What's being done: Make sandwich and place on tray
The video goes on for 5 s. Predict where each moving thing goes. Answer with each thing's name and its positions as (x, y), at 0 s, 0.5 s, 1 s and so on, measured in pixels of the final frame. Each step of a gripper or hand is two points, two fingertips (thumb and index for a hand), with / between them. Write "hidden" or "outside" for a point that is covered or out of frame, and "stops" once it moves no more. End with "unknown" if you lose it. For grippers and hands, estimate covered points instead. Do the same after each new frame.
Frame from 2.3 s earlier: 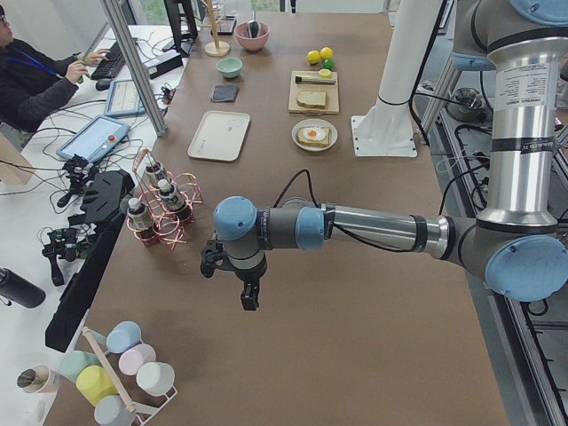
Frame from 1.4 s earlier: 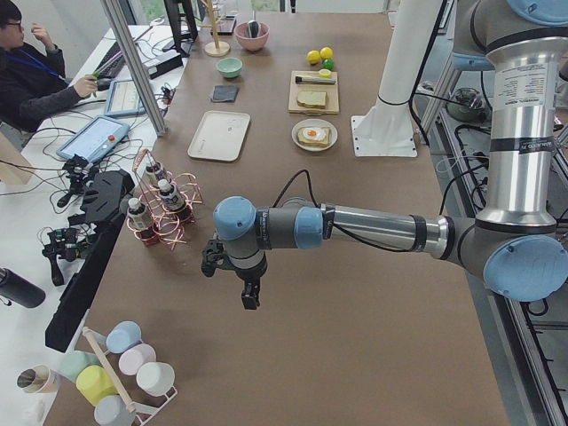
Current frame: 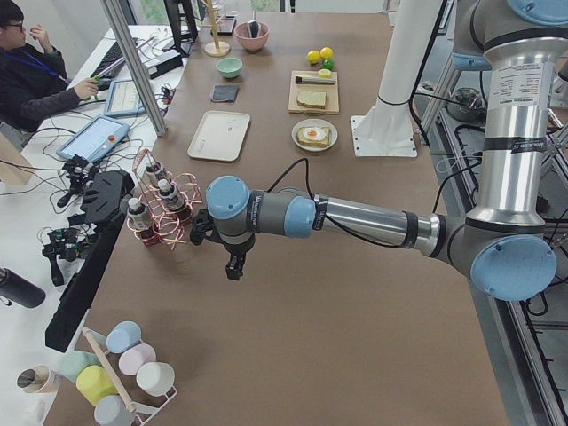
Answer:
hand on the right: (95, 80)/(98, 86) (96, 80)/(98, 86) (96, 80)/(98, 86) (96, 80)/(98, 86) (96, 80)/(98, 86) (94, 78)/(97, 85) (84, 70)/(88, 76) (73, 61)/(79, 67) (64, 56)/(71, 62) (58, 65)/(64, 71) (53, 74)/(58, 80)
robot's left gripper: (241, 275)/(250, 245) (229, 261)/(242, 233) (214, 235)/(227, 207) (213, 205)/(225, 179) (230, 174)/(238, 152) (251, 149)/(254, 127) (265, 141)/(267, 121) stops
robot's right gripper: (294, 15)/(294, 8) (291, 12)/(291, 5) (285, 6)/outside (280, 7)/(279, 1) (275, 22)/(276, 16) (278, 43)/(280, 38) (286, 64)/(289, 58) (298, 80)/(301, 74) (306, 88)/(308, 82) (307, 93)/(308, 87) (307, 94)/(308, 89)

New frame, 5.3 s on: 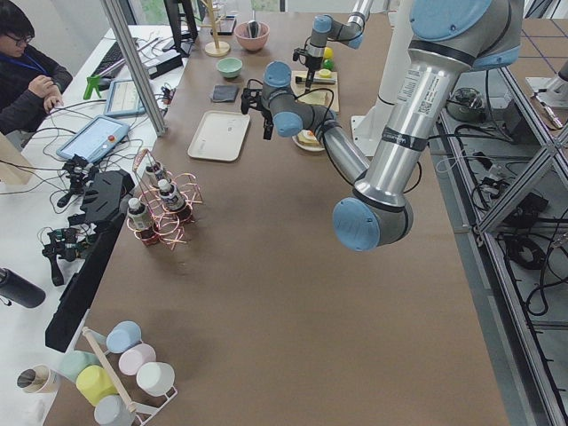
plain bread slice: (311, 99) (311, 99) (311, 100) (311, 101) (312, 103) (312, 117) (312, 130) stops
robot's right gripper: (307, 94)/(308, 91) (307, 91)/(307, 91) (302, 86)/(302, 86) (300, 90)/(300, 90) (310, 106)/(310, 105) (313, 114)/(313, 114) (312, 117)/(312, 117) (310, 120)/(310, 119) (309, 121)/(309, 121) (306, 120)/(306, 117) (295, 105)/(298, 99)

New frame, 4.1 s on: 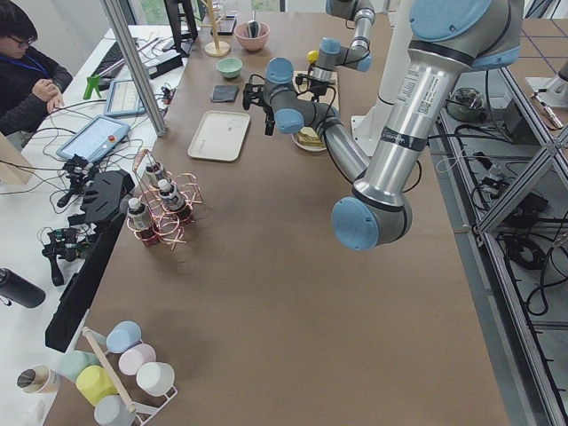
robot's left gripper: (268, 133)/(271, 112) (268, 133)/(272, 113) (271, 133)/(275, 112) (277, 136)/(280, 116) (287, 141)/(289, 122) (296, 145)/(299, 126) (307, 148)/(309, 131) (311, 153)/(313, 143) (311, 156)/(312, 148) (312, 155)/(313, 148) (312, 150)/(312, 150)
robot's right gripper: (309, 121)/(309, 121) (305, 118)/(305, 115) (293, 103)/(296, 96) (278, 74)/(280, 64) (281, 41)/(279, 32) (293, 16)/(290, 9) (298, 7)/outside stops

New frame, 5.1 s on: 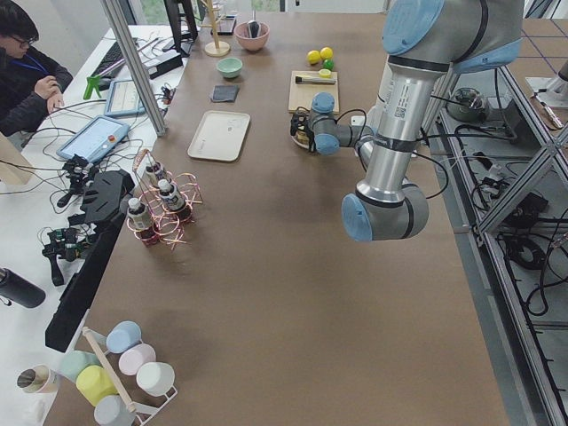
plain bread slice: (311, 130) (284, 127) (257, 123) (235, 123) (215, 123) (216, 124) stops
round white plate: (313, 134) (286, 131) (259, 128) (237, 127) (217, 126) (217, 128) stops
bread slice with fried egg: (312, 135) (285, 131) (258, 129) (236, 128) (216, 127) (217, 129) stops
robot's left gripper: (312, 150)/(312, 149) (295, 145)/(295, 144) (261, 144)/(262, 143) (231, 140)/(231, 140) (218, 138)/(218, 138) (215, 141)/(215, 141) (217, 144)/(218, 144) (217, 147)/(219, 134) (225, 144)/(228, 126) (251, 147)/(253, 127) (260, 178)/(266, 156)

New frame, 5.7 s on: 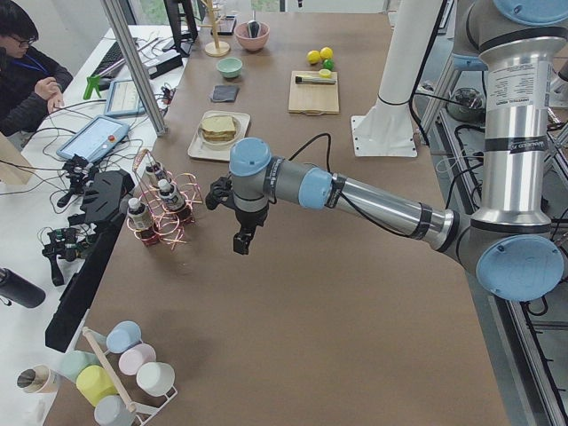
robot's left gripper: (245, 252)/(259, 227) (257, 296)/(268, 266) (257, 312)/(268, 282) (262, 316)/(271, 285) (262, 316)/(270, 285) (262, 306)/(270, 275) (258, 302)/(266, 271) (261, 306)/(269, 274) stops

